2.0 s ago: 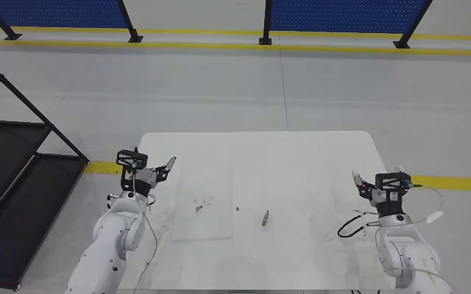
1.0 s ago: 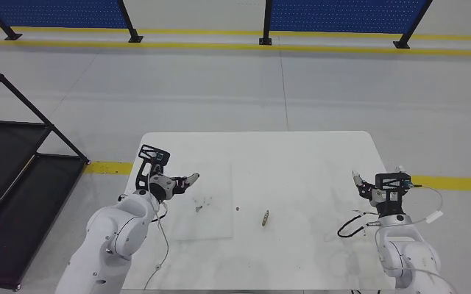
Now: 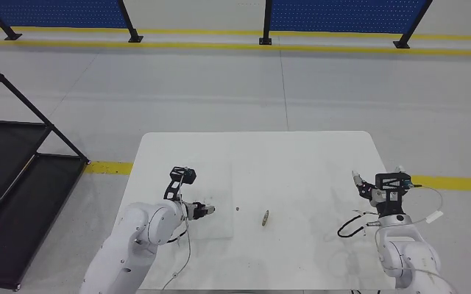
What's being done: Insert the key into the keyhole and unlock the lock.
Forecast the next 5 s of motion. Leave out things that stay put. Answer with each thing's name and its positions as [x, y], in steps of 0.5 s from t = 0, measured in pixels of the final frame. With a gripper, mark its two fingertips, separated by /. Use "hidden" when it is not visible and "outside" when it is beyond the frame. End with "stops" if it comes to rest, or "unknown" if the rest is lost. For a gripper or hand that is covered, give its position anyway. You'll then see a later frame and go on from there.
small silver key: hidden hidden [199, 209] [199, 208] [199, 208] [199, 208] [199, 207] [197, 204] [192, 203] [187, 200] [184, 196]
robot's left gripper: [178, 202]/[216, 209] [190, 208]/[211, 212] [192, 209]/[205, 211] [194, 210]/[203, 211] [197, 209]/[203, 210] [200, 209]/[200, 209] [197, 209]/[197, 210] [199, 204]/[199, 204] [189, 206]/[190, 206] [186, 201]/[186, 201] [182, 199]/[182, 199]

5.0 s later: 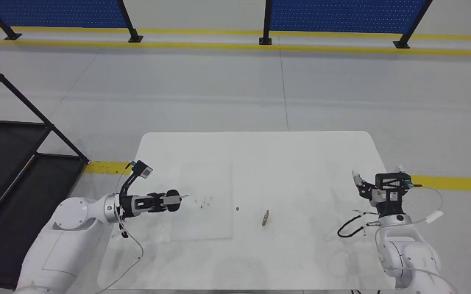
robot's right gripper: [350, 172]/[401, 169] [350, 172]/[401, 169] [333, 176]/[378, 169] [289, 196]/[325, 188] [268, 203]/[302, 198] [263, 208]/[303, 200] [253, 216]/[294, 206] [243, 224]/[283, 211] [252, 221]/[275, 215] [261, 218]/[270, 216] [258, 212]/[259, 212]

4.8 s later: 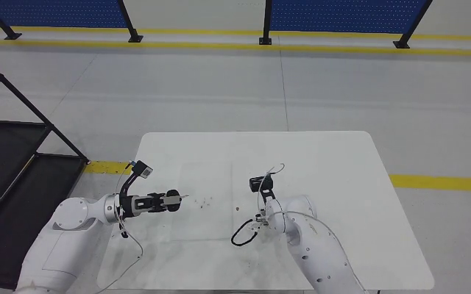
small silver key: [184, 196] [184, 196] [184, 196] [184, 196] [184, 196] [200, 201] [216, 206] [232, 210] [235, 212] [237, 211] [239, 208]
brass padlock: [264, 218] [260, 199] [261, 198] [260, 196] [263, 195] [262, 198] [261, 201] [261, 204] [258, 207] stops
robot's left gripper: [182, 199]/[182, 199] [182, 199]/[182, 199] [182, 199]/[182, 199] [182, 199]/[182, 199] [182, 199]/[182, 199] [209, 212]/[209, 212] [230, 210]/[230, 210] [230, 212]/[230, 212] [231, 217]/[231, 217] [235, 213]/[235, 213] [237, 209]/[237, 209]
robot's right gripper: [264, 217]/[265, 217] [254, 197]/[255, 198] [255, 196]/[256, 196] [255, 192]/[255, 193] [259, 191]/[259, 192] [259, 191]/[259, 192] [259, 191]/[259, 192] [256, 201]/[256, 201] [255, 209]/[255, 209] [252, 204]/[252, 204] [251, 202]/[251, 202]

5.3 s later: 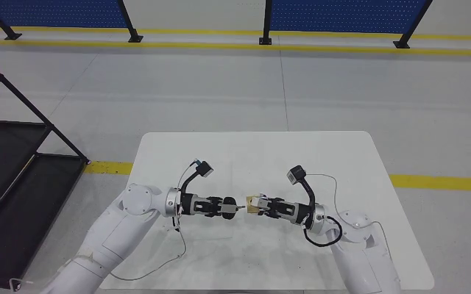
robot's right gripper: [251, 202]/[250, 202] [250, 204]/[250, 204] [249, 204]/[249, 204] [248, 205]/[248, 206] [248, 208]/[248, 208] stops

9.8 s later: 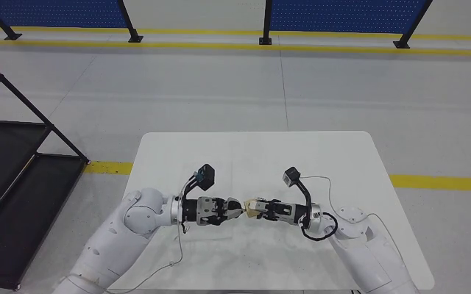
small silver key: [244, 209] [245, 210] [245, 210] [244, 210] [245, 210] [245, 210] [246, 207] [247, 203] [250, 205] [254, 209] [255, 209]
brass padlock: [253, 208] [253, 208] [253, 209] [253, 208] [254, 208] [254, 208] [256, 206] [258, 203] [260, 205] [263, 210] [260, 215]
robot's left gripper: [243, 211]/[243, 211] [244, 210]/[244, 211] [244, 209]/[244, 210] [243, 211]/[243, 211] [243, 209]/[243, 209] [244, 208]/[244, 209] [208, 179]/[225, 212] [169, 168]/[193, 206] stops
robot's right gripper: [249, 206]/[249, 206] [248, 206]/[248, 206] [248, 206]/[248, 206] [247, 206]/[247, 206] [246, 206]/[246, 206] [247, 205]/[247, 206] [248, 204]/[248, 204] [250, 200]/[250, 200] [255, 207]/[256, 207] [258, 210]/[258, 210] [254, 204]/[274, 211]

